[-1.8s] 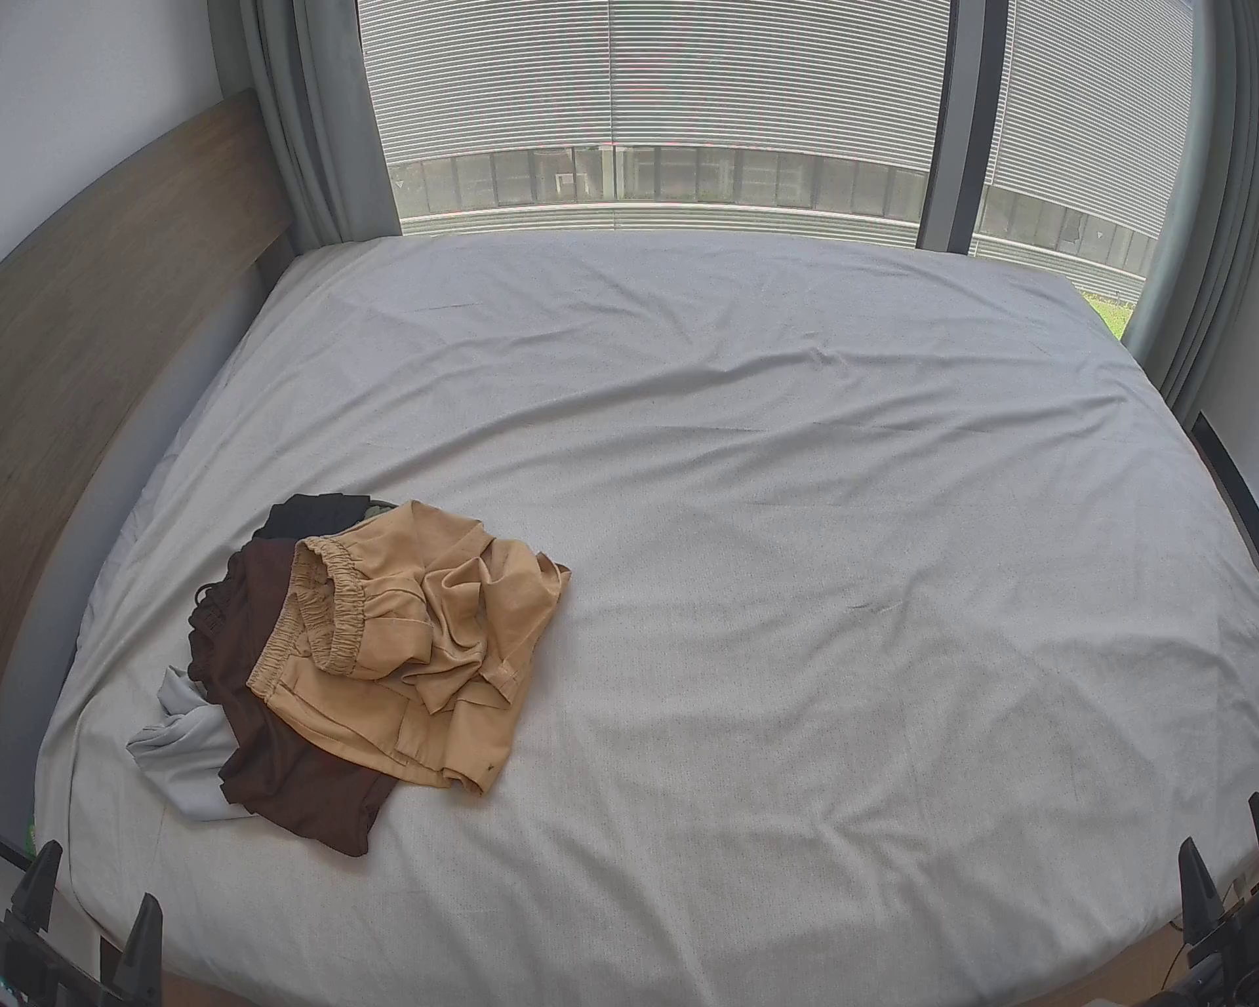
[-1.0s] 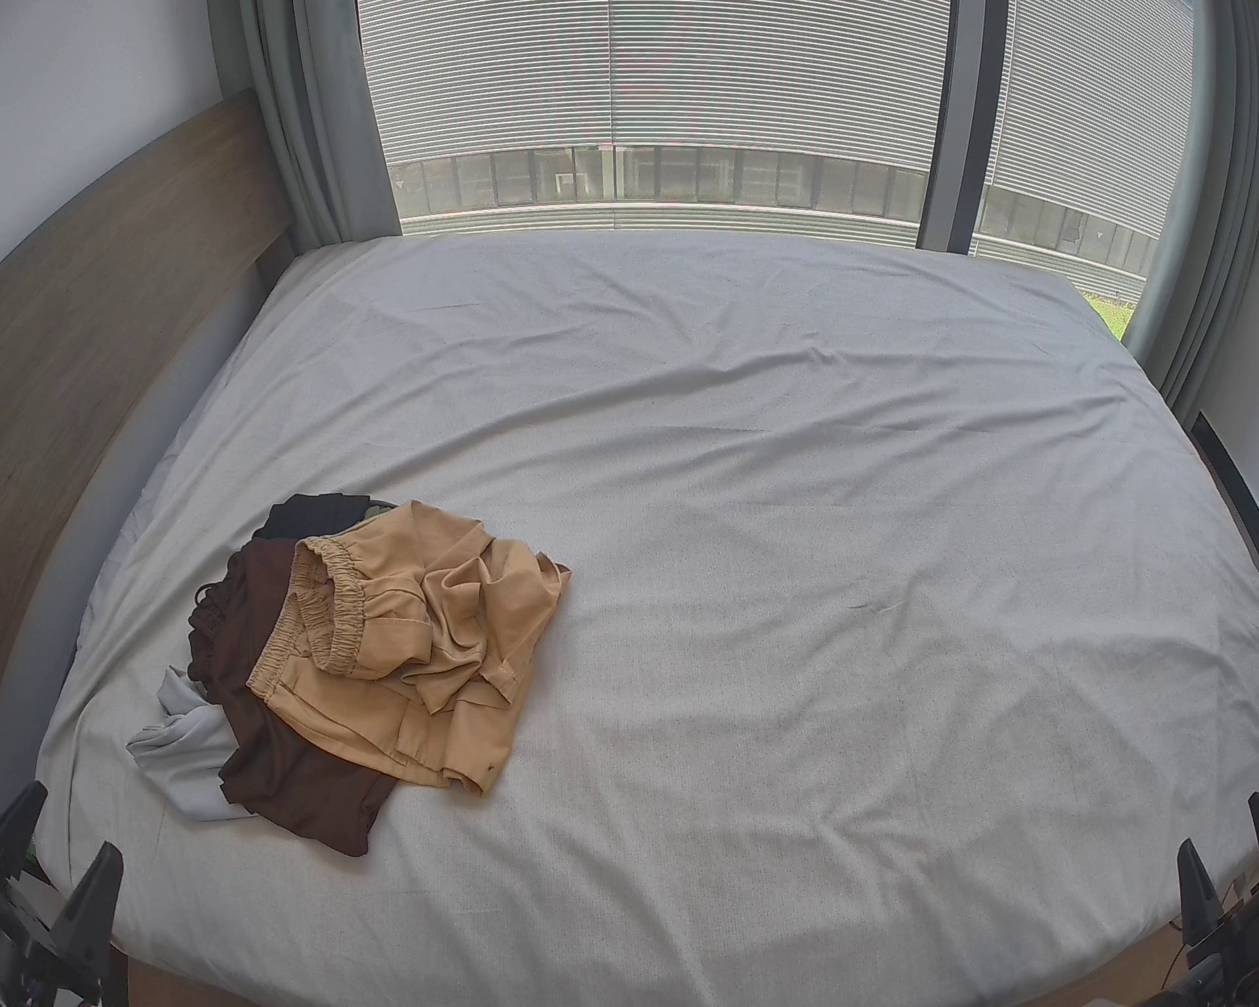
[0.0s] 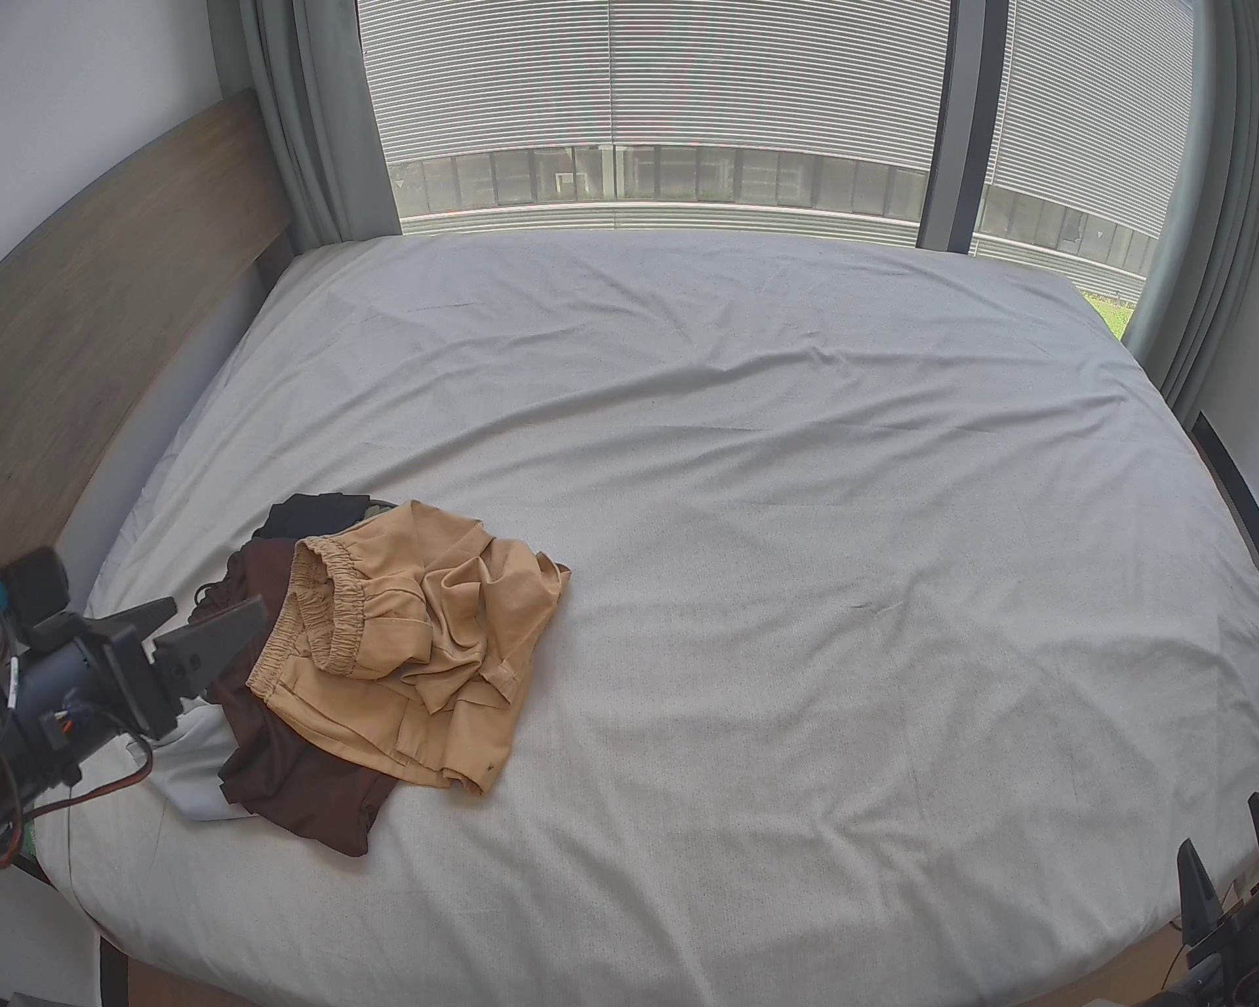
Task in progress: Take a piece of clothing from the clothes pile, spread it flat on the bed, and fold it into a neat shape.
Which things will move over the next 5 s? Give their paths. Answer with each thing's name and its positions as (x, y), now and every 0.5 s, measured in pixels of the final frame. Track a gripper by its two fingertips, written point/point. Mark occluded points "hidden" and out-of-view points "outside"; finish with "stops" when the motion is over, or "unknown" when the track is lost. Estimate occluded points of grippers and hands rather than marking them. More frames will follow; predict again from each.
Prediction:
robot's left gripper: (169, 601)/(252, 604) (247, 576)/(330, 565) (272, 579)/(348, 562) (293, 588)/(362, 563) (309, 594)/(377, 574) (324, 601)/(392, 586) (349, 603)/(416, 589) (363, 605)/(416, 595) (390, 606)/(394, 605) (396, 577)/(399, 574) (395, 553)/(396, 548)

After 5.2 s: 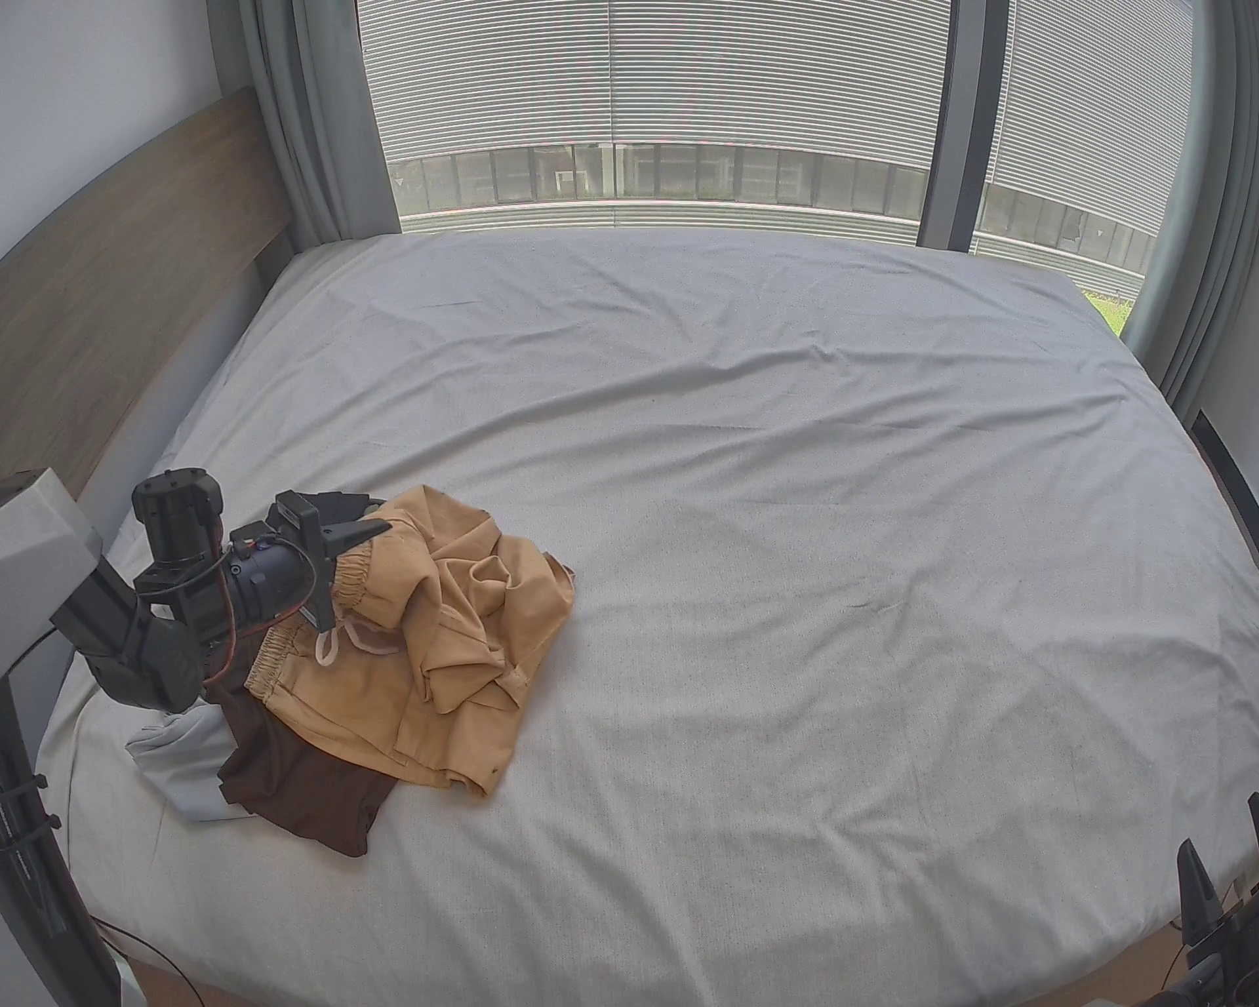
tan drawstring shorts: (417, 639) (427, 631) (463, 620) (500, 608) (552, 618) (604, 622) (683, 622) (727, 603) (746, 595) (724, 618) (693, 647)
robot's left gripper: (386, 532)/(386, 526) (381, 486)/(379, 479) (428, 464)/(426, 456) (498, 420)/(495, 410) (570, 435)/(568, 425) (642, 421)/(640, 411) (714, 367)/(711, 355) (790, 297)/(786, 285) (789, 279)/(783, 268) (712, 425)/(711, 416) (613, 503)/(614, 497)

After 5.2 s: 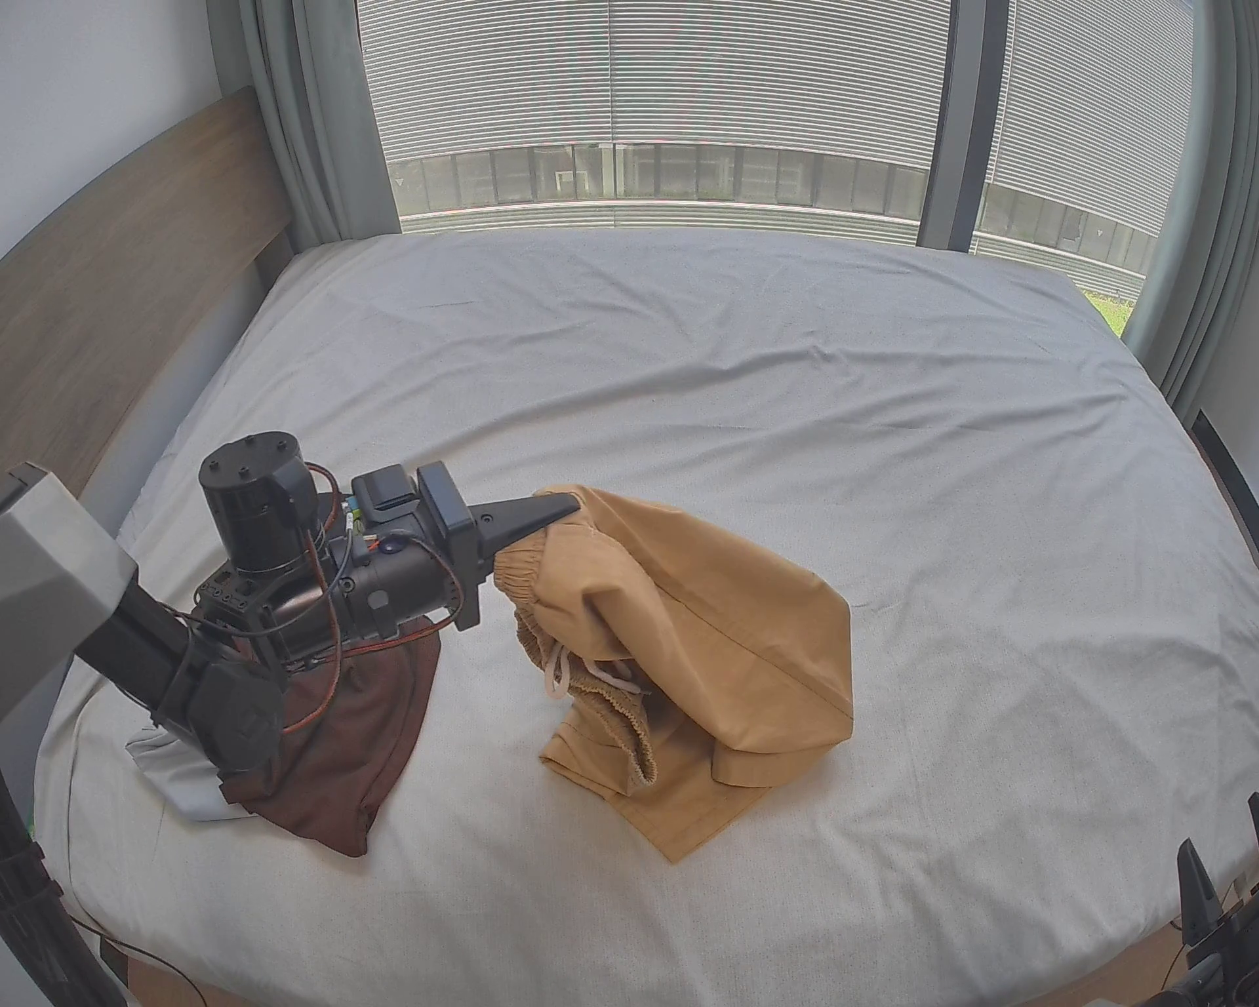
tan drawstring shorts: (681, 659) (639, 665) (641, 677) stops
robot's left gripper: (572, 506)/(573, 501) (465, 547)/(467, 543) (468, 586)/(470, 583) (475, 602)/(477, 599) (474, 598)/(476, 595) (469, 582)/(471, 579) stops
robot's right gripper: (1191, 836)/(1255, 793) (1190, 836)/(1255, 793) (1191, 836)/(1255, 793) (1202, 825)/outside outside (1191, 442)/(1210, 457) (1017, 504)/(1066, 514) (925, 595)/(978, 601) (882, 629)/(933, 634) (832, 672)/(881, 678) (800, 713)/(851, 715)

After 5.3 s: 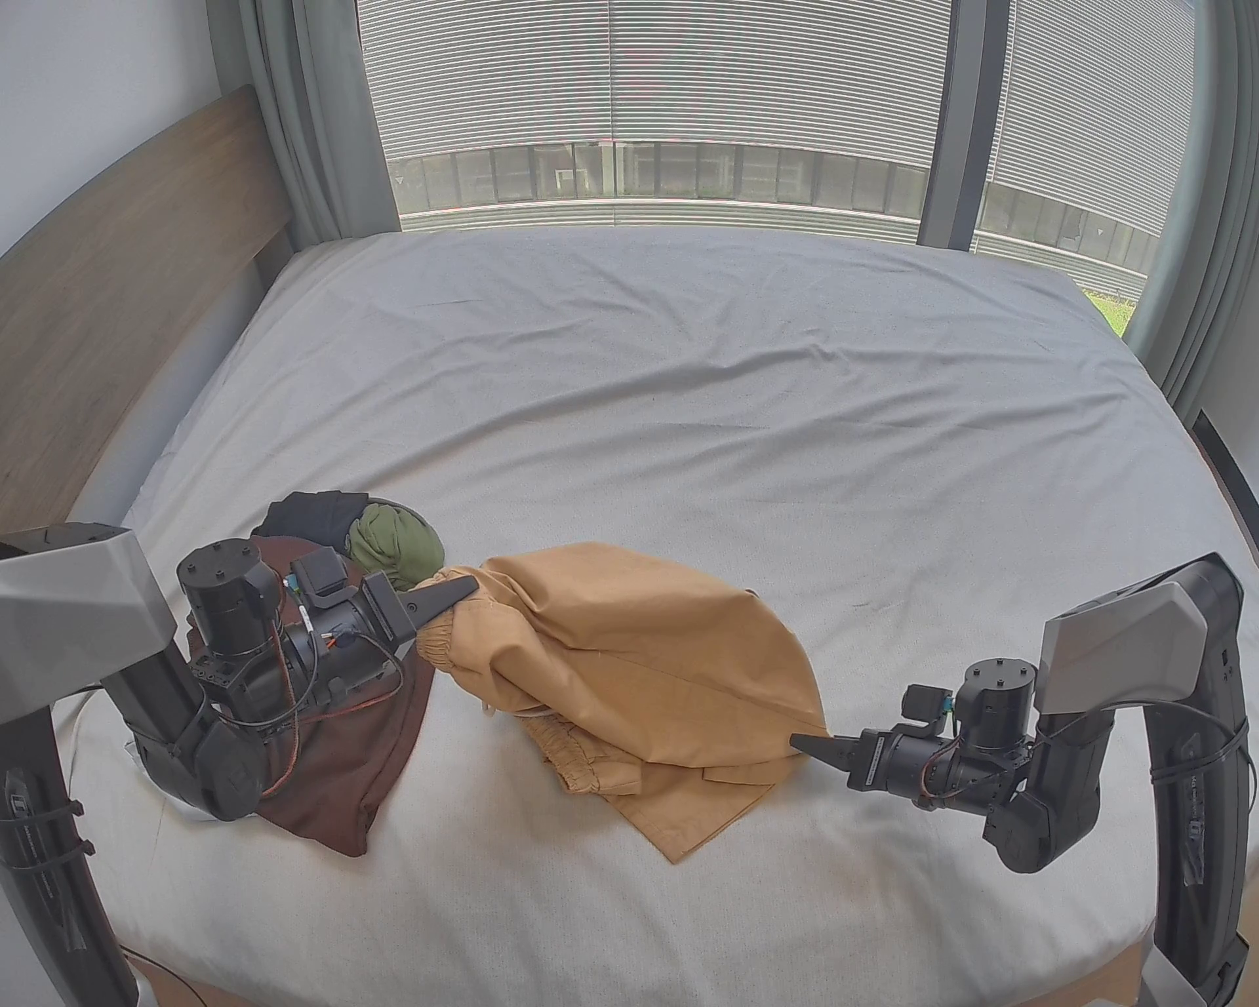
robot's left gripper: (470, 584)/(472, 582) (471, 581)/(473, 578) (481, 610)/(483, 607) (482, 621)/(485, 618) (456, 585)/(458, 582) (452, 580)/(454, 578) (450, 579)/(452, 576) (451, 579)/(453, 576) (439, 568)/(441, 565) stops
robot's right gripper: (794, 732)/(828, 733) (832, 704)/(834, 704) (888, 631)/(891, 631) (819, 685)/(822, 684) (756, 775)/(784, 768) (757, 754)/(810, 746) (741, 741)/(793, 734) (746, 716)/(797, 713) (756, 697)/(802, 700) (753, 700)/(795, 705) (725, 743)/(770, 744)

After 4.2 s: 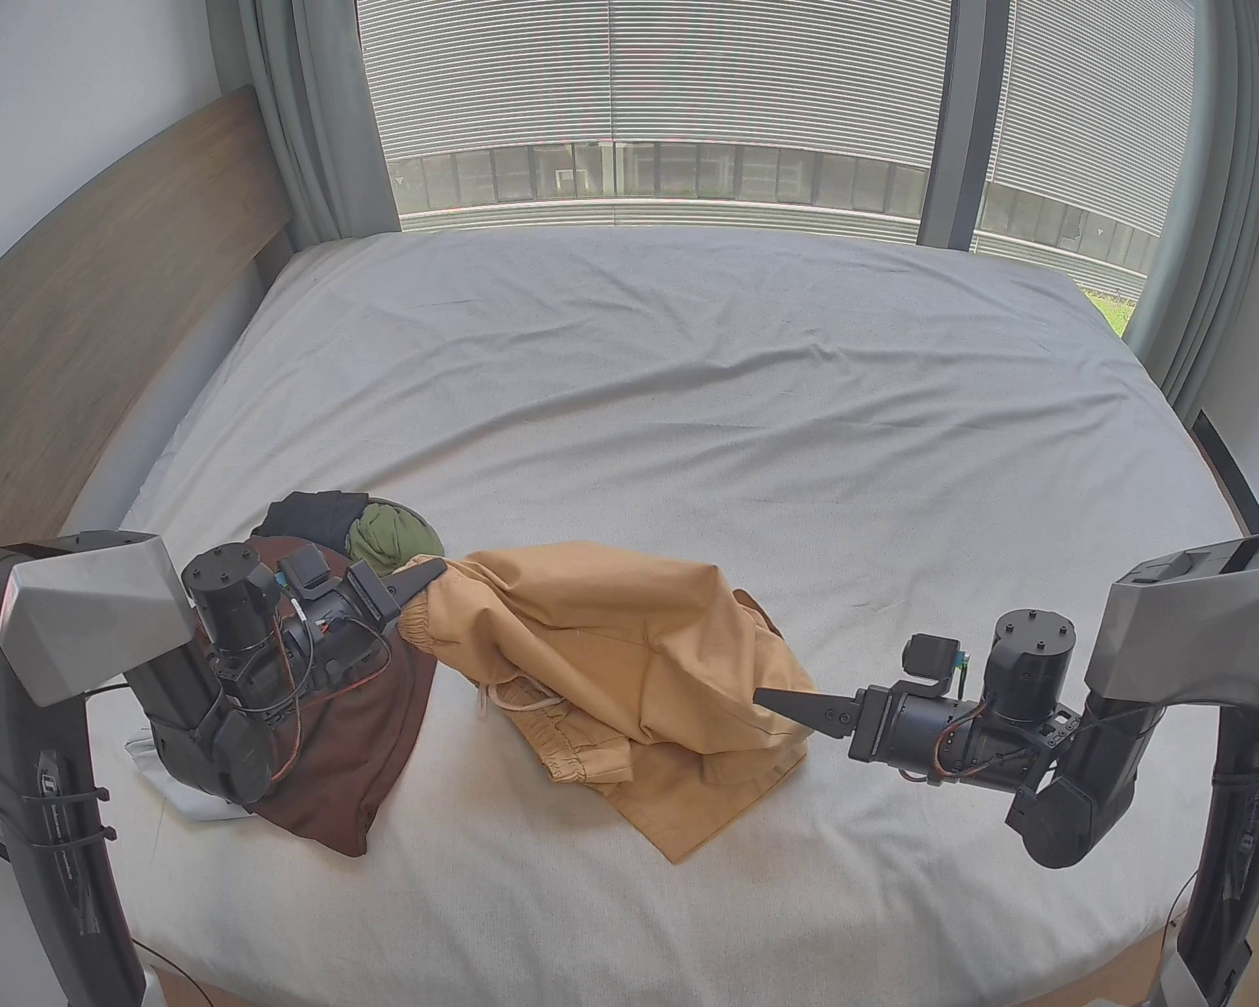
tan drawstring shorts: (626, 677) (626, 677) (627, 676) (633, 674) (639, 674) (647, 682) (649, 682) (648, 682) (645, 677) (656, 657) (666, 640)
robot's left gripper: (436, 566)/(438, 563) (435, 565)/(437, 562) (433, 560)/(434, 557) (423, 557)/(425, 554) (438, 584)/(441, 581) (466, 612)/(469, 610) (466, 607)/(469, 606) (464, 604)/(467, 602) (464, 602)/(467, 600) (459, 554)/(462, 552) (451, 521)/(454, 519)
robot's right gripper: (759, 690)/(800, 695) (742, 719)/(785, 722) (730, 737)/(772, 738) (774, 703)/(776, 703) (831, 649)/(833, 649) (802, 683)/(815, 686) (748, 685)/(788, 688) (753, 674)/(790, 676) (775, 669)/(777, 670) (841, 589)/(843, 589) (880, 555)/(881, 556)

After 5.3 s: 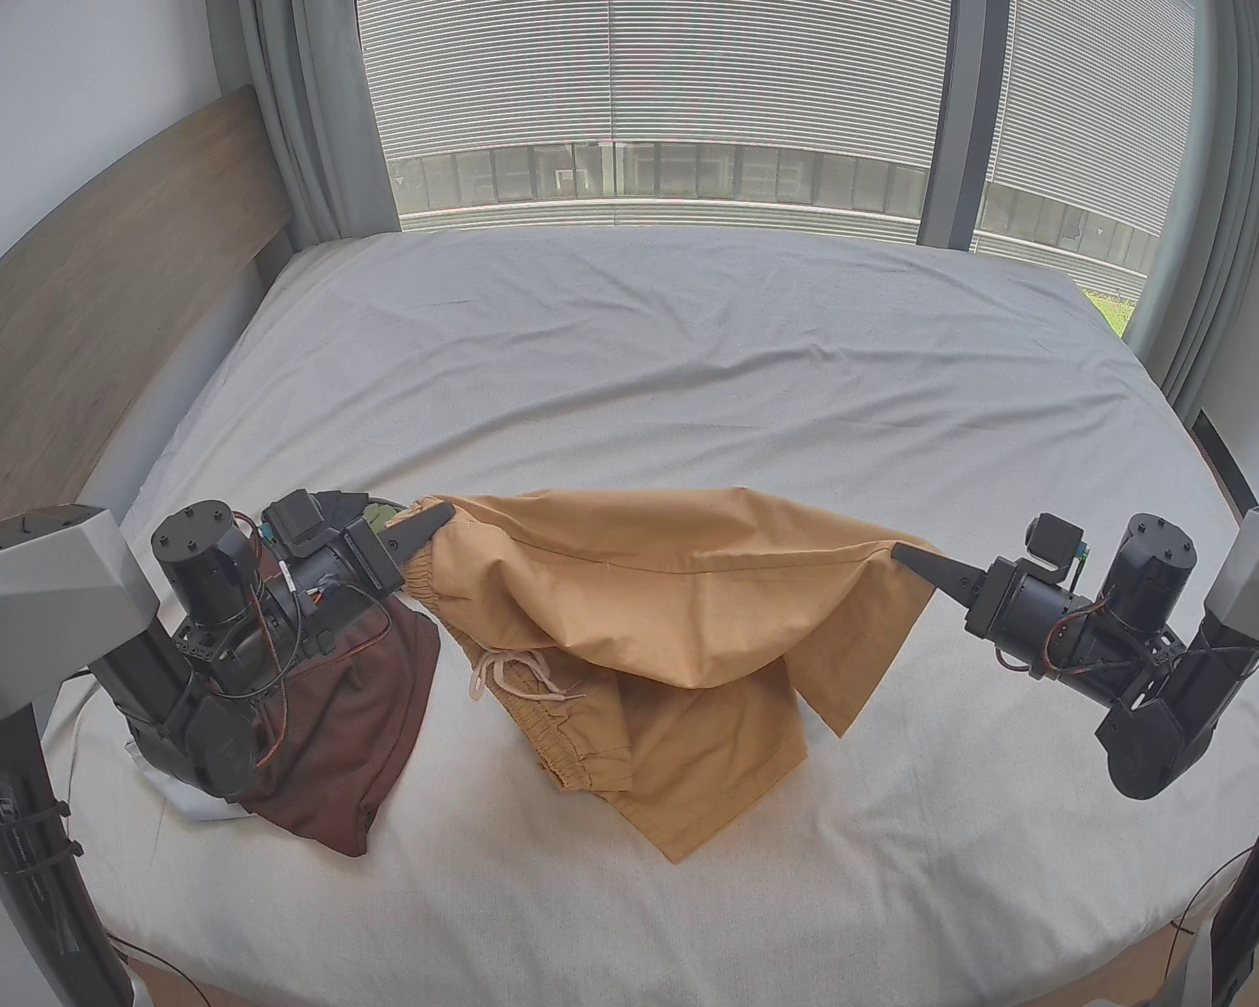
tan drawstring shorts: (669, 635) (681, 622) (681, 620) (682, 614) (684, 606) (683, 599) (683, 596) (675, 597) (665, 599) (655, 602) (655, 606)
robot's left gripper: (445, 509)/(447, 507) (435, 498)/(438, 496) (430, 516)/(433, 515) (425, 500)/(428, 500) (417, 484)/(420, 483) (406, 464)/(409, 464) (404, 464)/(407, 463) (403, 453)/(406, 453) (403, 443)/(406, 442) (424, 445)/(427, 444) (444, 448)/(447, 447)
robot's right gripper: (897, 546)/(898, 547) (938, 518)/(939, 519) (954, 504)/(955, 505) (966, 489)/(968, 490) (984, 466)/(984, 467) (995, 453)/(996, 454) (999, 452)/(1000, 453) (986, 428)/(987, 429) (952, 431)/(953, 433) (928, 442)/(929, 443) (909, 453)/(911, 454)

